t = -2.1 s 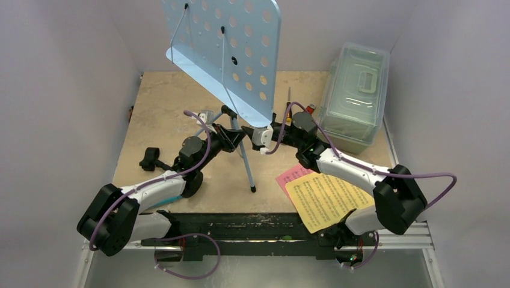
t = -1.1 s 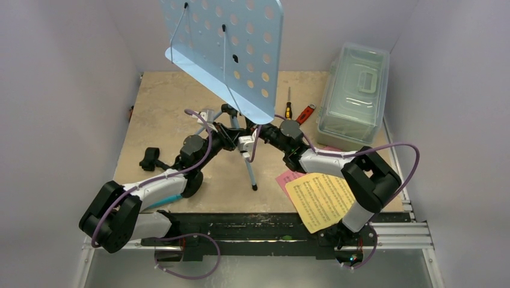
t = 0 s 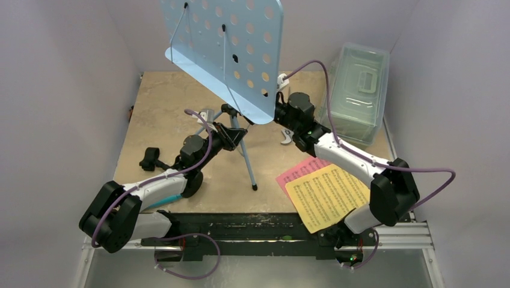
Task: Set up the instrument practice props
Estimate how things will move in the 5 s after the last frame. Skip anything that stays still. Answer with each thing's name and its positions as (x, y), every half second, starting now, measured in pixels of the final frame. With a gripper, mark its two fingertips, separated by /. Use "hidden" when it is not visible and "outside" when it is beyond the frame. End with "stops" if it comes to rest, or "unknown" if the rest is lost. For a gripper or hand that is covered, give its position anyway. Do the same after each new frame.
light blue music stand: (228, 65) (228, 65) (227, 66) (227, 66) (227, 66) (227, 66) (227, 66) (228, 64) (228, 60) (226, 50) (221, 43)
robot's left gripper: (244, 131)/(246, 132) (244, 132)/(246, 132) (244, 132)/(246, 132) (244, 132)/(246, 133) (244, 132)/(246, 133) (243, 132)/(245, 132) (229, 144)/(242, 141) (207, 142)/(225, 137) (205, 141)/(222, 134) (203, 139)/(221, 133) (213, 143)/(230, 139)
robot's right gripper: (237, 109)/(246, 104) (234, 116)/(239, 117) (236, 114)/(243, 116) (238, 106)/(242, 108) (239, 106)/(239, 107) (238, 103)/(246, 109) (248, 131)/(264, 124) (239, 143)/(251, 139) (237, 137)/(240, 136) (243, 128)/(244, 126) (241, 110)/(242, 108)

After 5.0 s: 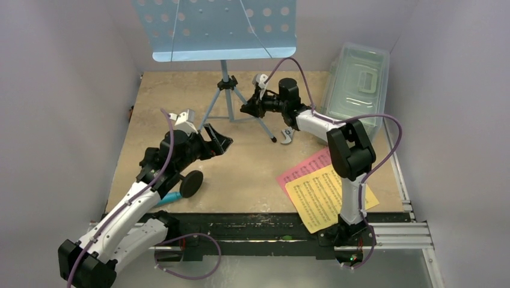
robot's left gripper: (214, 144)/(231, 140) (234, 155)/(248, 151) (263, 176)/(276, 176) (284, 187)/(295, 190) (288, 184)/(299, 187) (281, 181)/(294, 184) (292, 188)/(299, 189) (290, 184)/(296, 184) (288, 182)/(293, 183) (290, 181)/(294, 182) (289, 180)/(289, 180)
robot's right gripper: (241, 109)/(243, 107) (250, 115)/(257, 106) (267, 131)/(285, 130) (292, 169)/(311, 177) (292, 167)/(308, 178) (292, 166)/(308, 178) (291, 167)/(307, 178) stops

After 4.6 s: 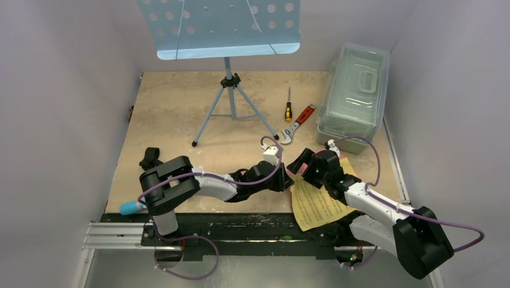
yellow sheet of music: (328, 196) (325, 194) (298, 189) (267, 187) (250, 178) (253, 134) (253, 137) (258, 144) (268, 147) (276, 157) (279, 158)
robot's left gripper: (290, 181)/(293, 181) (289, 179)/(290, 179) (274, 157)/(275, 157) (247, 163)/(247, 163) (239, 162)/(239, 162) (214, 121)/(215, 121) (215, 120)/(215, 119) (220, 126)/(220, 125) (230, 132)/(230, 132) (240, 152)/(240, 151) (241, 147)/(241, 147)
robot's right gripper: (288, 167)/(304, 177) (287, 169)/(305, 177) (309, 120)/(333, 123) (268, 170)/(276, 150) (255, 170)/(265, 152) (256, 160)/(262, 171) (256, 149)/(249, 162) (263, 140)/(257, 148) (273, 131)/(272, 137) (271, 160)/(281, 168) (270, 175)/(276, 192)

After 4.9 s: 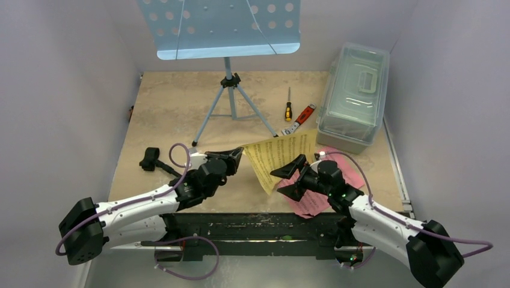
yellow sheet of music: (279, 158) (278, 161) (274, 159) (271, 160) (264, 145) (269, 142) (260, 144) (256, 157) (254, 153) (245, 144) (259, 138)
robot's left gripper: (241, 149)/(241, 148) (243, 144)/(243, 144) (243, 145)/(243, 144) (240, 145)/(240, 144) (213, 172)/(224, 156) (209, 155)/(230, 145) (227, 157)/(247, 148) (236, 144)/(243, 141) (231, 137)/(231, 137) (223, 136)/(223, 136) (229, 117)/(238, 120)
robot's right gripper: (271, 173)/(277, 189) (271, 165)/(269, 185) (268, 160)/(263, 172) (264, 167)/(264, 170) (263, 158)/(263, 158) (271, 168)/(271, 168) (271, 177)/(271, 177) (274, 191)/(274, 191) (274, 189)/(272, 170) (272, 162)/(267, 154) (271, 149)/(271, 149)

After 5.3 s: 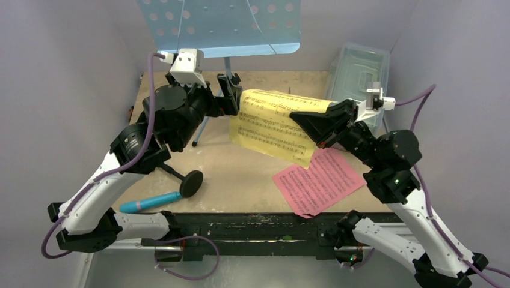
yellow sheet of music: (279, 125) (271, 93) (258, 63) (235, 42) (247, 26) (235, 25) (239, 36) (244, 55) (254, 105) (267, 134) (268, 128)
robot's left gripper: (208, 84)/(240, 87) (201, 22)/(241, 26) (127, 16)/(165, 4) (147, 14)/(172, 5) (162, 17)/(178, 12) (164, 16)/(181, 11) (173, 10)/(187, 8) (176, 21)/(193, 20) (176, 22)/(196, 21) (172, 24)/(193, 23) (170, 32)/(191, 31)
robot's right gripper: (290, 111)/(290, 111) (284, 80)/(285, 80) (271, 61)/(271, 60) (252, 55)/(252, 54) (263, 23)/(263, 23) (254, 12)/(254, 12) (258, 17)/(258, 17) (262, 33)/(263, 33) (269, 101)/(269, 101) (276, 152)/(276, 152) (284, 118)/(284, 118)

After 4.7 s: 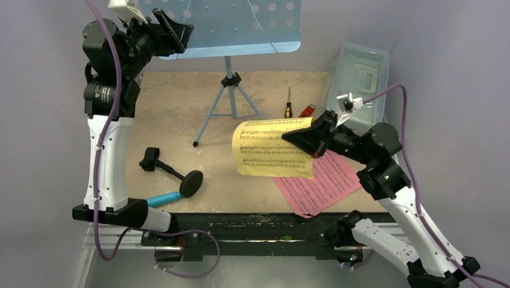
yellow sheet of music: (273, 148) (263, 106) (243, 40) (239, 31) (250, 23) (250, 19) (243, 19) (241, 19) (239, 18) (235, 19) (231, 20)
robot's left gripper: (170, 26)/(191, 25) (167, 33)/(188, 32) (160, 34)/(183, 33) (163, 35)/(185, 34) (172, 32)/(191, 31) (182, 28)/(195, 27) (187, 20)/(195, 20) (187, 13)/(190, 13) (188, 13)/(192, 13) (188, 12)/(195, 12) (196, 14)/(197, 14)
robot's right gripper: (282, 133)/(282, 133) (274, 90)/(274, 90) (261, 27)/(261, 27) (249, 33)/(249, 33) (270, 19)/(270, 19) (261, 7)/(261, 7) (256, 11)/(256, 10) (256, 5)/(256, 5) (255, 4)/(256, 4) (252, 5)/(253, 5) (251, 4)/(251, 4)

